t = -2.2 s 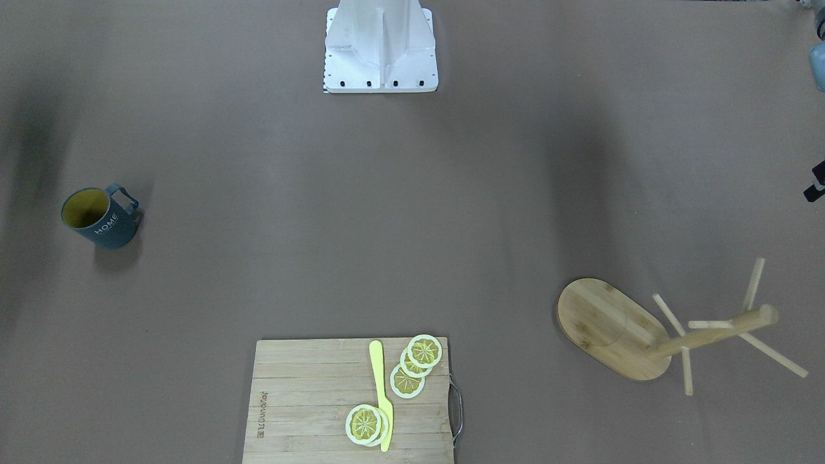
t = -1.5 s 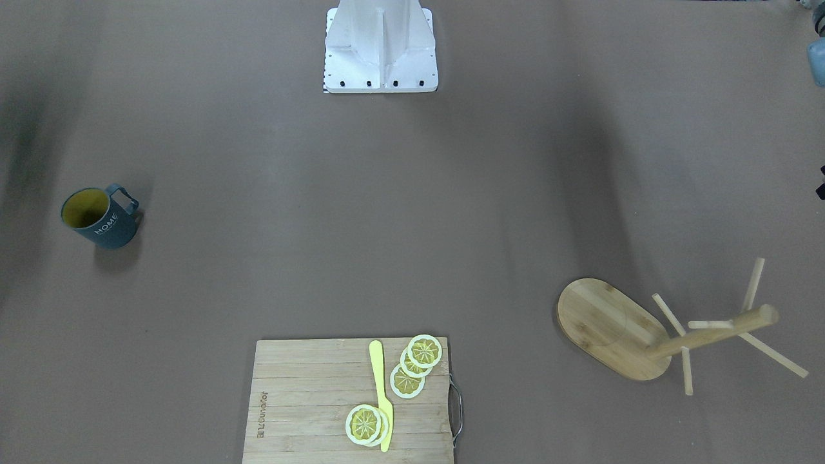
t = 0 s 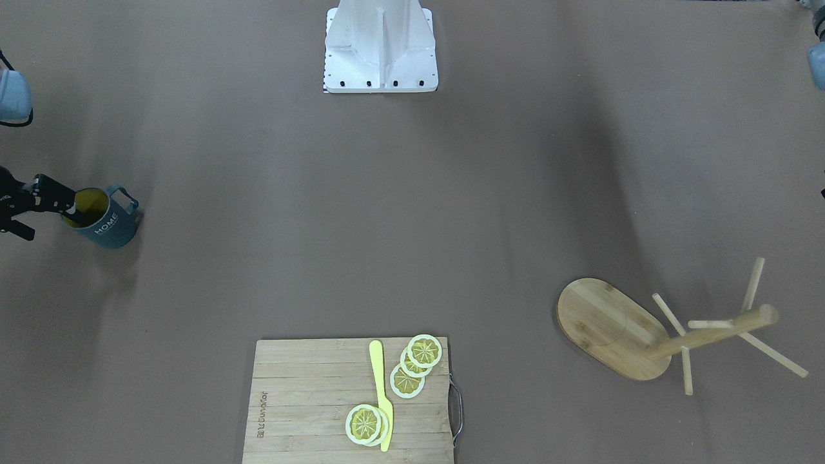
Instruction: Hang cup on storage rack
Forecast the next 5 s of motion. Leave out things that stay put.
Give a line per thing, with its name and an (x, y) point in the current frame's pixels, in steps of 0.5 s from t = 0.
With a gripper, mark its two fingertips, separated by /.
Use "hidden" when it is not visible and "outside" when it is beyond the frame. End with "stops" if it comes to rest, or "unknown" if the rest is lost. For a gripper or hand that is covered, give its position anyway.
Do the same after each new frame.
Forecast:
blue mug with yellow interior: (102, 218) (102, 218) (102, 218) (154, 224) (226, 227) (302, 219) (356, 213) (374, 211) stops
robot's left gripper: outside outside outside outside/(816, 201) (797, 210)/(755, 206) (670, 209)/(633, 196) (559, 203)/(519, 184) (487, 194)/(449, 170) (459, 191)/(424, 165) (431, 195)/(397, 170) (423, 195)/(391, 170)
robot's right gripper: (81, 221)/(35, 236) (83, 213)/(40, 227) (84, 218)/(65, 224) (103, 228)/(100, 228) (219, 237)/(217, 238) (309, 221)/(307, 222) (349, 212)/(347, 212) (356, 215)/(352, 216) (358, 209)/(318, 214) (248, 229)/(197, 235) (212, 238)/(159, 243)

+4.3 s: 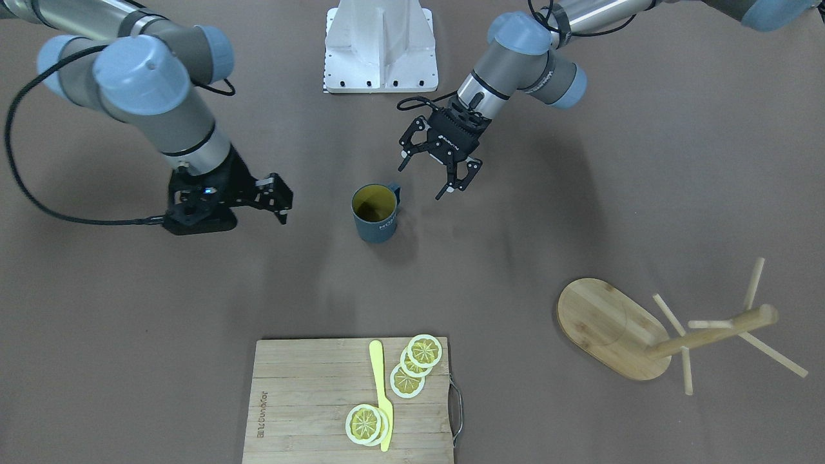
blue mug with yellow interior: (375, 213) (375, 213) (375, 213) (375, 213) (375, 213) (375, 213) (375, 207) (375, 200) (408, 217) (480, 263) (546, 294)
robot's left gripper: (436, 197)/(403, 170) (425, 193)/(392, 167) (418, 201)/(385, 178) (418, 209)/(385, 188) (411, 211)/(382, 191) (412, 213)/(384, 195) (403, 209)/(391, 201) (392, 198)/(385, 192) (406, 197)/(397, 192) (475, 246)/(468, 243) (552, 276)/(551, 276)
robot's right gripper: (285, 222)/(234, 227) (220, 236)/(167, 242) (200, 240)/(146, 245) (192, 240)/(139, 245) (192, 240)/(139, 246) (194, 240)/(140, 245) (195, 239)/(142, 245) (197, 239)/(143, 245) (192, 240)/(139, 245) (166, 243)/(112, 247) (124, 247)/(67, 250)

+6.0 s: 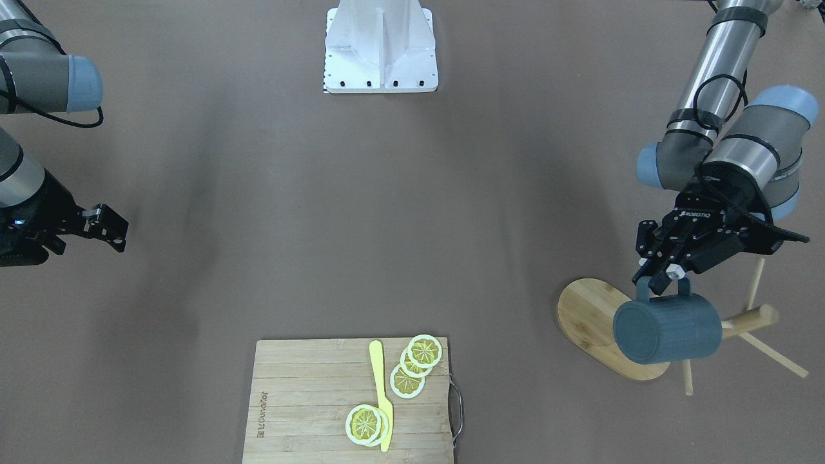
blue mug with yellow interior: (666, 326) (674, 329) (681, 333) (687, 335) stops
robot's left gripper: (635, 288)/(647, 291) (658, 295)/(673, 300) (665, 301)/(681, 306) (668, 300)/(683, 305) (671, 295)/(688, 300) (660, 287)/(702, 299) (660, 246)/(717, 257) (689, 224)/(716, 215) (763, 240)/(742, 227) outside/(811, 250) outside/(822, 243)
robot's right gripper: (122, 248)/(65, 250) (122, 249)/(66, 251) (126, 249)/(70, 251) (130, 248)/(73, 251) (131, 248)/(75, 251) (132, 247)/(76, 250) (132, 247)/(75, 250) (128, 246)/(72, 250) (123, 247)/(67, 250) (69, 249)/(9, 251) outside

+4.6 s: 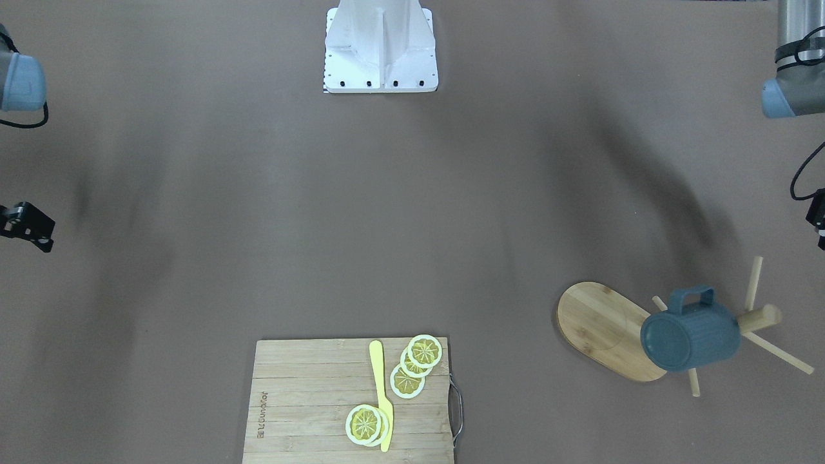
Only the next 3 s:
robot's left gripper: outside/(822, 251) outside/(816, 240) outside/(794, 220) outside/(788, 196) outside/(785, 190) outside/(784, 196) outside/(785, 197)
robot's right gripper: (48, 247)/outside outside outside outside outside outside outside

